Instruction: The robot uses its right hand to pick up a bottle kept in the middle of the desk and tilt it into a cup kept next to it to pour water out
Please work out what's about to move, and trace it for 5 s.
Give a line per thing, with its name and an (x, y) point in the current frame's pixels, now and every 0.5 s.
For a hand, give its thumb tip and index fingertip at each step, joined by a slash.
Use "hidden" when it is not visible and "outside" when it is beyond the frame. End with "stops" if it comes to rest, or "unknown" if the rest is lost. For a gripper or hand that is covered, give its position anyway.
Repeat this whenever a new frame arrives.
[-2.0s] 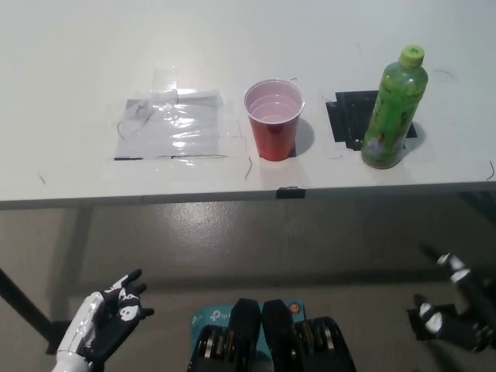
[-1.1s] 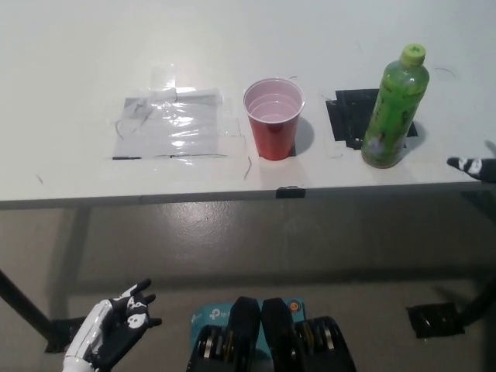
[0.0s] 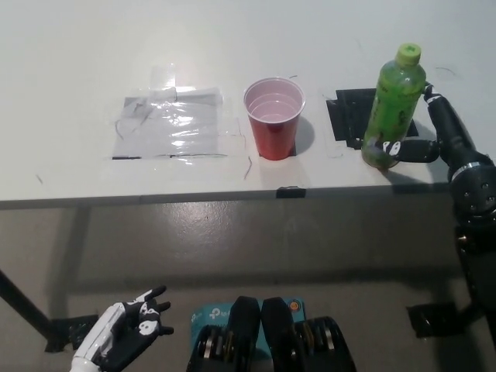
green tea bottle: (394, 110) (394, 108) (370, 98) (386, 102) (381, 84) (363, 90) (341, 90) (353, 77) (349, 81) (363, 70) (362, 67)
left robot hand: (174, 330)/(166, 288) (184, 332)/(181, 291) (196, 339)/(193, 291) (198, 341)/(196, 292) (200, 340)/(200, 292) (201, 339)/(201, 291) (201, 337)/(201, 291) (202, 334)/(204, 287) stops
right robot hand: (374, 145)/(422, 81) (357, 141)/(405, 93) (344, 109)/(384, 61) (365, 94)/(405, 68) (359, 78)/(396, 51) (347, 103)/(360, 55) (328, 109)/(330, 60) (350, 98)/(342, 53) (343, 104)/(318, 59) (354, 96)/(327, 54) (351, 94)/(324, 59)

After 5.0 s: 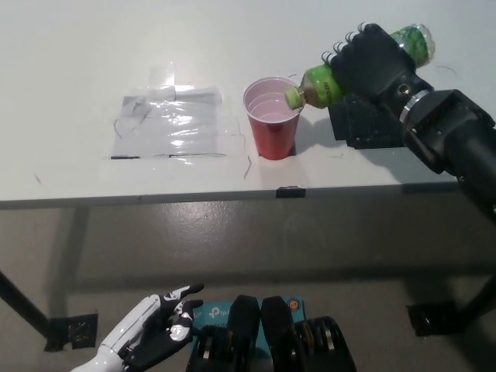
green tea bottle: (362, 67) (351, 57) (364, 56) (371, 75) (385, 95) (409, 77) (429, 85) (434, 73) (420, 86) (415, 102) (408, 110)
right robot hand: (351, 94)/(324, 59) (340, 86)/(308, 50) (352, 81)/(325, 42) (357, 91)/(355, 46) (365, 96)/(391, 57) (391, 65)/(439, 50) (415, 70)/(468, 73) (416, 62)/(470, 55) (399, 80)/(448, 63) (394, 94)/(443, 79) (387, 115)/(433, 86)

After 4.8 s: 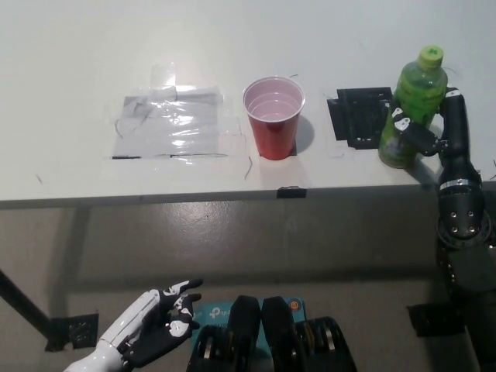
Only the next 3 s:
green tea bottle: (412, 111) (401, 108) (395, 107) (406, 109) (413, 109) (414, 110) (409, 111)
left robot hand: (199, 325)/(203, 281) (199, 325)/(202, 281) (199, 326)/(201, 282) (198, 329)/(201, 284) (194, 329)/(196, 285) (191, 329)/(193, 285) (190, 326)/(192, 284)
right robot hand: (393, 103)/(441, 88) (379, 132)/(422, 84) (370, 151)/(413, 87) (379, 162)/(426, 97) (395, 167)/(442, 97) (411, 226)/(448, 144) (414, 274)/(432, 216)

